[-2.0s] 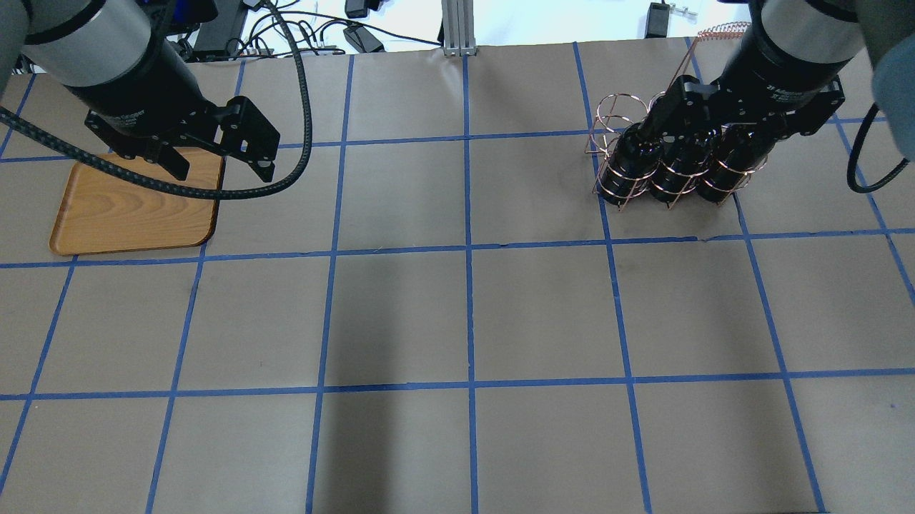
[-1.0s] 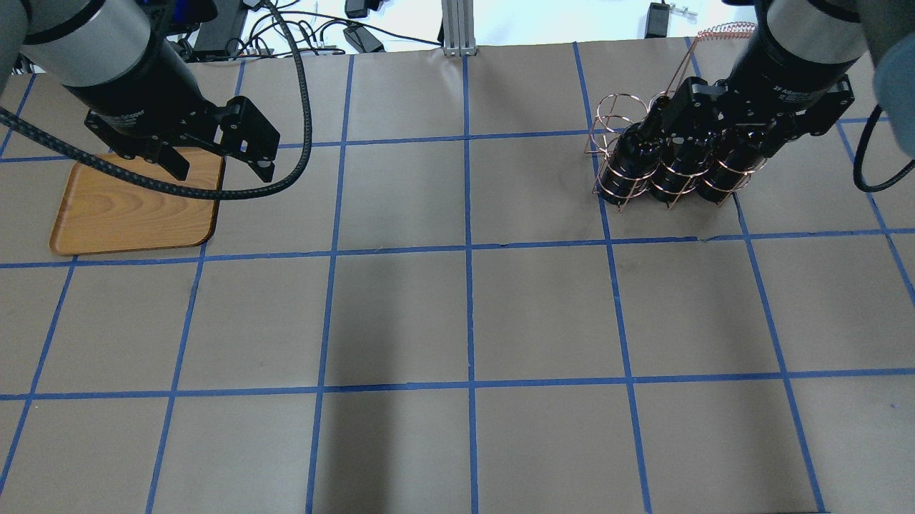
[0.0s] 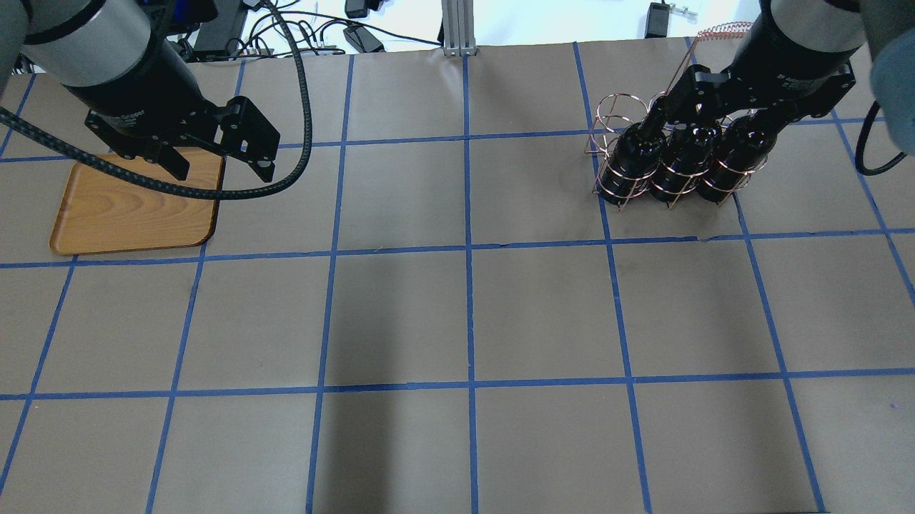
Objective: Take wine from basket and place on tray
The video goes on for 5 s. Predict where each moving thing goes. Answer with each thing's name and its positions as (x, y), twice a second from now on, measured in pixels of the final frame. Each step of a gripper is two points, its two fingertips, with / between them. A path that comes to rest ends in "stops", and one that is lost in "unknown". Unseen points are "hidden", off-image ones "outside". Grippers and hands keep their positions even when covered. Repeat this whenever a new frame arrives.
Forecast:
robot's right gripper: (683, 131)/(763, 128) (714, 122)/(790, 111) (726, 100)/(794, 89) (712, 97)/(768, 89) (707, 106)/(755, 100) (706, 102)/(754, 100) (699, 100)/(747, 99) (699, 105)/(739, 103) (705, 111)/(733, 110) (708, 111)/(731, 110) (720, 105)/(720, 105)

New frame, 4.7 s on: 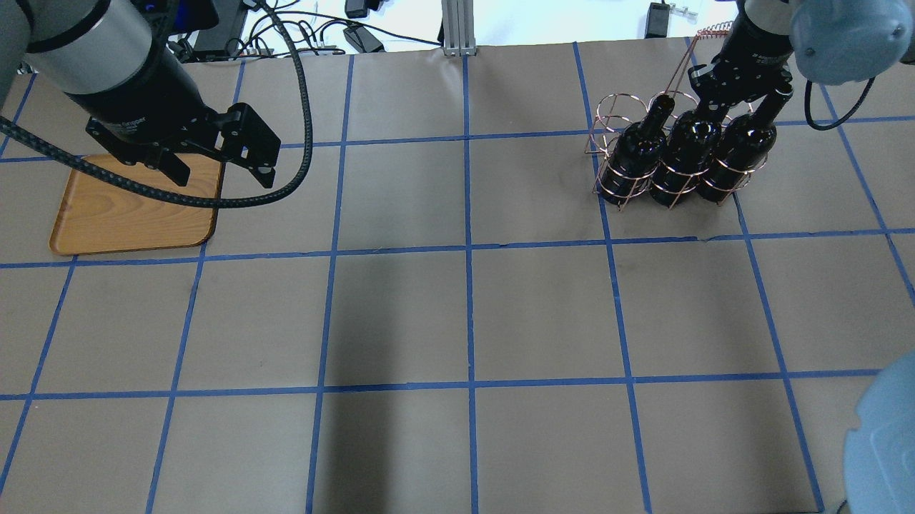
dark wine bottle: (688, 151) (688, 152) (688, 153) (688, 153) (688, 153) (688, 153) (689, 153) (689, 151) (695, 146) (701, 141) (704, 139)
robot's right gripper: (716, 108)/(724, 107) (719, 106)/(720, 105) (697, 107)/(743, 105) (694, 97)/(750, 94) (695, 98)/(743, 96) (699, 98)/(737, 96) (708, 101)/(730, 100) (709, 102)/(731, 101) (720, 95)/(743, 94) (731, 89)/(755, 87) (730, 90)/(753, 87)

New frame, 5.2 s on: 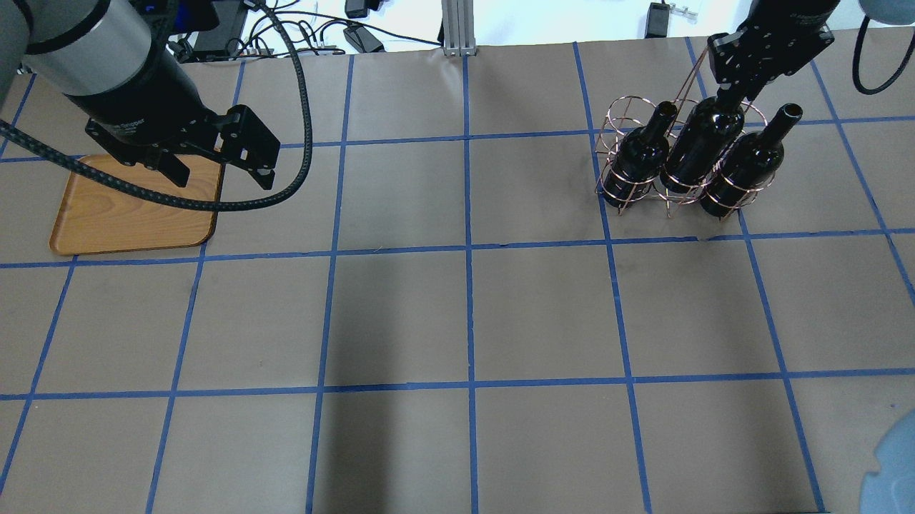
dark wine bottle: (703, 140) (698, 144) (693, 150) (691, 154) (693, 156) (693, 157) (693, 157) (693, 157) (694, 157) (698, 154) (711, 139)
robot's right gripper: (729, 90)/(752, 88) (723, 92)/(745, 89) (715, 98)/(735, 94) (711, 103)/(731, 99) (707, 104)/(739, 98) (709, 108)/(742, 101) (709, 113)/(743, 106) (712, 117)/(744, 111) (718, 120)/(738, 116) (720, 115)/(740, 111) (741, 99)/(764, 94)

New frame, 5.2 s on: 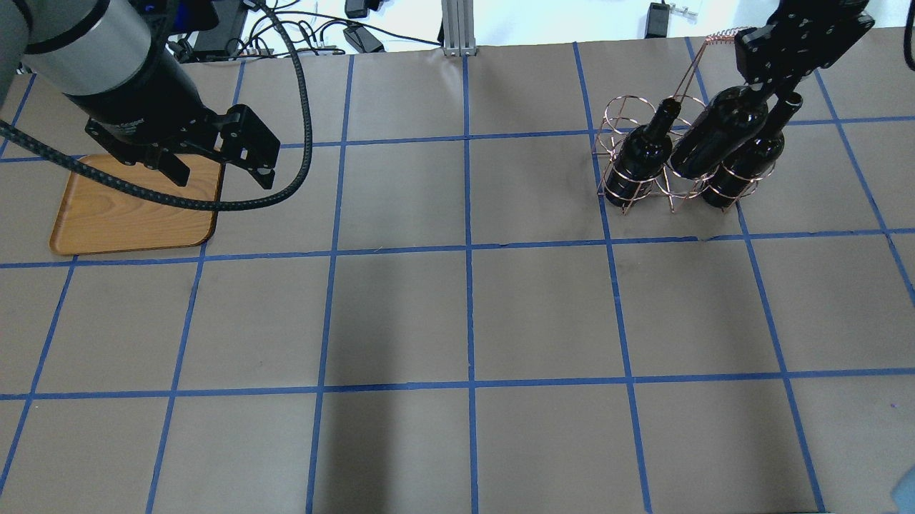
dark wine bottle: (722, 128) (713, 136) (632, 163) (544, 185) (474, 211) (450, 233) (446, 242) stops
robot's left gripper: (189, 179)/(267, 181) (189, 178)/(267, 180) (189, 179)/(267, 180) (189, 179)/(267, 180) (189, 179)/(267, 181) (189, 180)/(267, 181) (189, 180)/(267, 181) (195, 179)/(273, 178) (227, 187)/(304, 182) (287, 198)/(362, 189) (356, 204)/(427, 189)
robot's right gripper: (756, 95)/(781, 90) (752, 101)/(779, 95) (654, 131)/(681, 127) (546, 158)/(571, 156) (464, 186)/(486, 186) (441, 212)/(462, 212) (437, 225)/(459, 225) (419, 207)/(479, 209) (520, 113)/(590, 119) (637, 82)/(711, 79) (651, 132)/(728, 126)

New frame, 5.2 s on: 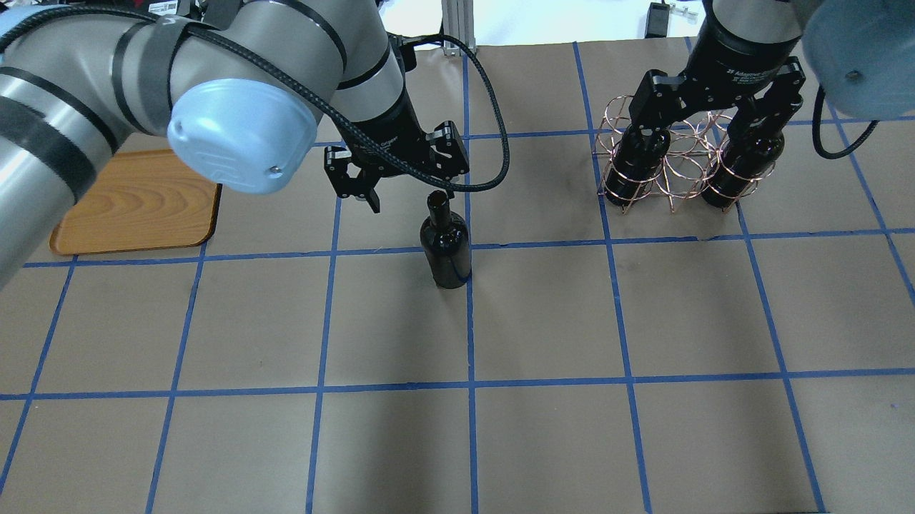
dark wine bottle: (446, 246) (446, 246) (446, 246) (446, 246) (446, 246) (446, 245) (446, 242) (446, 239) (428, 233) (388, 215) (290, 169)
robot's left gripper: (378, 204)/(446, 190) (415, 208)/(477, 193) (416, 216)/(478, 203) (414, 218)/(471, 206) (416, 220)/(467, 209) (423, 223)/(465, 214) (426, 223)/(462, 215) (431, 219)/(455, 214) (419, 208)/(442, 205) (371, 191)/(395, 188) (245, 135)/(269, 131)

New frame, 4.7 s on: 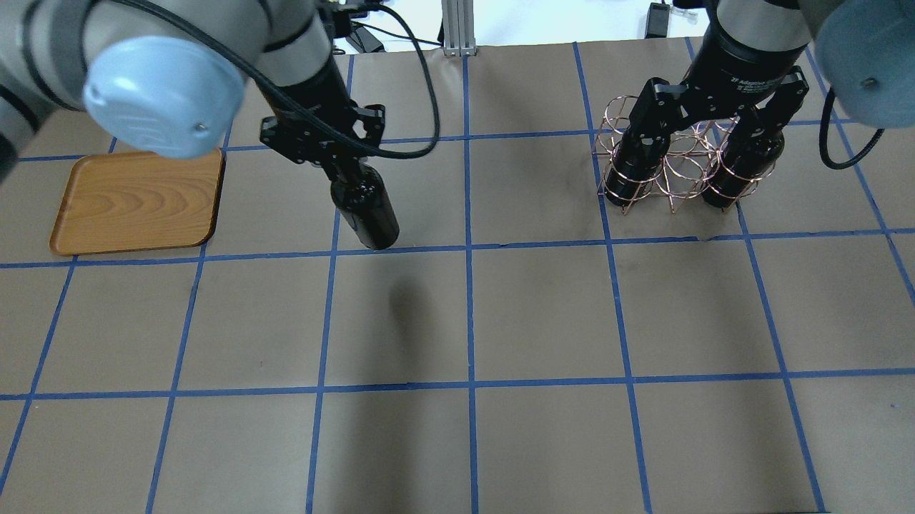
dark wine bottle: (363, 201) (263, 162) (188, 156) (158, 167) (155, 174) stops
robot's left gripper: (338, 174)/(362, 171) (209, 126)/(232, 123) (134, 123)/(156, 121) (96, 135)/(118, 134) (106, 139)/(126, 139) (105, 150)/(126, 149) (66, 144)/(123, 142) (52, 122)/(115, 121) (158, 108)/(229, 106) (209, 139)/(282, 136) (216, 159)/(288, 156)
robot's right gripper: (652, 147)/(730, 142) (652, 147)/(730, 142) (652, 147)/(730, 142) (652, 147)/(729, 141) (652, 147)/(729, 142) (652, 148)/(729, 142) (651, 146)/(728, 140) (652, 137)/(729, 131) (652, 137)/(729, 132) (643, 135)/(720, 132) (630, 134)/(706, 133)

